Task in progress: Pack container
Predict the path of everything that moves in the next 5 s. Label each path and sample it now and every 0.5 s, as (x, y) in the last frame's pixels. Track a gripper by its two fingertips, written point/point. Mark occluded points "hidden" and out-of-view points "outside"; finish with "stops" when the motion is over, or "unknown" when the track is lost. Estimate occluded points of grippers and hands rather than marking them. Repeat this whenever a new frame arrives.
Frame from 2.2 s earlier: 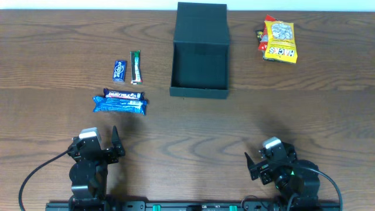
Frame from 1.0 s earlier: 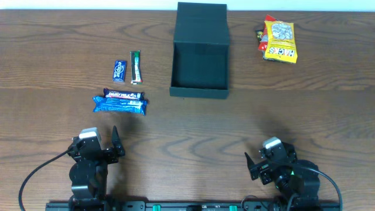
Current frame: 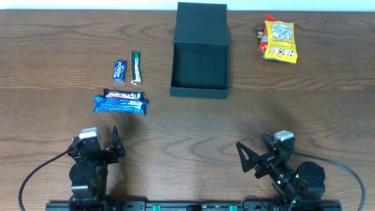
dark green box with open lid: (200, 51) (200, 51) (200, 51) (200, 51) (200, 51) (199, 59) (198, 66) (197, 71) (195, 74) (195, 78) (195, 80)
robot's right gripper: (239, 144)/(261, 136) (248, 128)/(263, 127) (241, 82)/(262, 85) (221, 54)/(247, 56) (224, 71)/(233, 71) (227, 82)/(227, 82) (227, 93)/(227, 93) (224, 98)/(224, 98) (224, 101)/(224, 101) (223, 107)/(223, 107) (220, 110)/(227, 111)

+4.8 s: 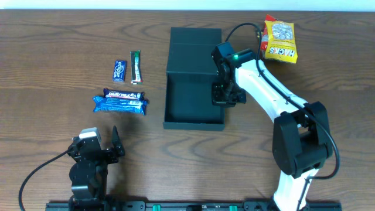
yellow Hacks candy bag: (280, 42) (280, 42) hidden (280, 42) (281, 42) (281, 41) (270, 47) (240, 66) (210, 85) (189, 97) (184, 101)
robot's right gripper: (224, 108)/(224, 108) (211, 108)/(239, 107) (240, 54)/(273, 53) (273, 16)/(301, 19) (275, 30)/(300, 33) (279, 35)/(286, 35) (284, 35)/(284, 35) (266, 20)/(266, 20) (209, 71)/(209, 71) (187, 93)/(187, 93) (185, 95)/(185, 95)

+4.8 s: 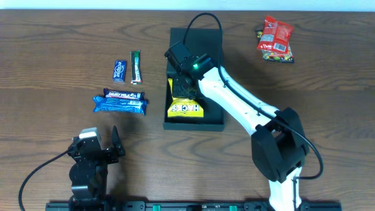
robot's right gripper: (185, 93)/(185, 93) (173, 96)/(189, 97) (188, 88)/(188, 88) (243, 50)/(243, 50) (287, 34)/(287, 34) (289, 26)/(291, 26) (272, 32)/(290, 40) (274, 39)/(285, 45) (273, 40)/(286, 46) (277, 43)/(279, 44) (277, 48)/(277, 48)

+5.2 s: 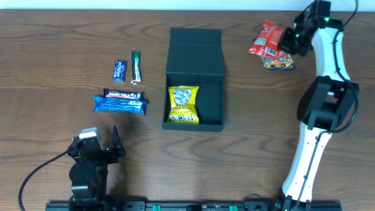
red candy bag: (269, 39) (269, 41) (225, 88) (210, 104) (210, 104) (210, 104) (208, 106) (207, 107) (205, 109) (198, 94) (190, 80)
robot's right gripper: (280, 46)/(280, 46) (292, 21)/(292, 21) (222, 55)/(222, 55) (207, 76)/(212, 75) (224, 93)/(240, 90) (218, 107)/(233, 106) (216, 109)/(227, 108) (217, 112)/(223, 112) (218, 114)/(218, 114) (210, 79)/(210, 79) (190, 59)/(190, 59)

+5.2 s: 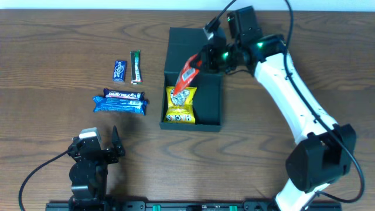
red candy bag: (187, 74) (194, 92) (203, 98) (203, 98) (203, 99) (204, 101) stops
robot's right gripper: (190, 66)/(190, 66) (198, 96)/(198, 96) (201, 98)/(218, 99) (206, 80)/(206, 80) (207, 87)/(207, 87) (213, 94)/(213, 94) (213, 90)/(213, 90) (215, 105)/(215, 105) (212, 116)/(212, 116) (216, 105)/(216, 105) (252, 57)/(252, 57)

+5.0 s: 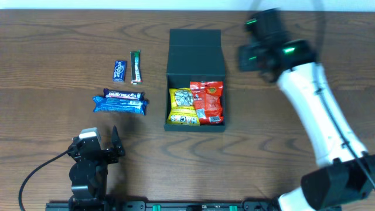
colourful Haribo bag: hidden (274, 53) (274, 53) (274, 53) (273, 53) (271, 53) (269, 54) (265, 55) (258, 47) (254, 27) (239, 38)
robot's right gripper: (252, 57)/(252, 57) (291, 54)/(315, 65) (296, 43)/(322, 49) (287, 36)/(309, 42) (274, 47)/(296, 51) (269, 54)/(291, 57) (277, 57)/(284, 58) (278, 58)/(278, 58) (271, 42)/(271, 42) (264, 24)/(264, 24) (234, 46)/(234, 46)

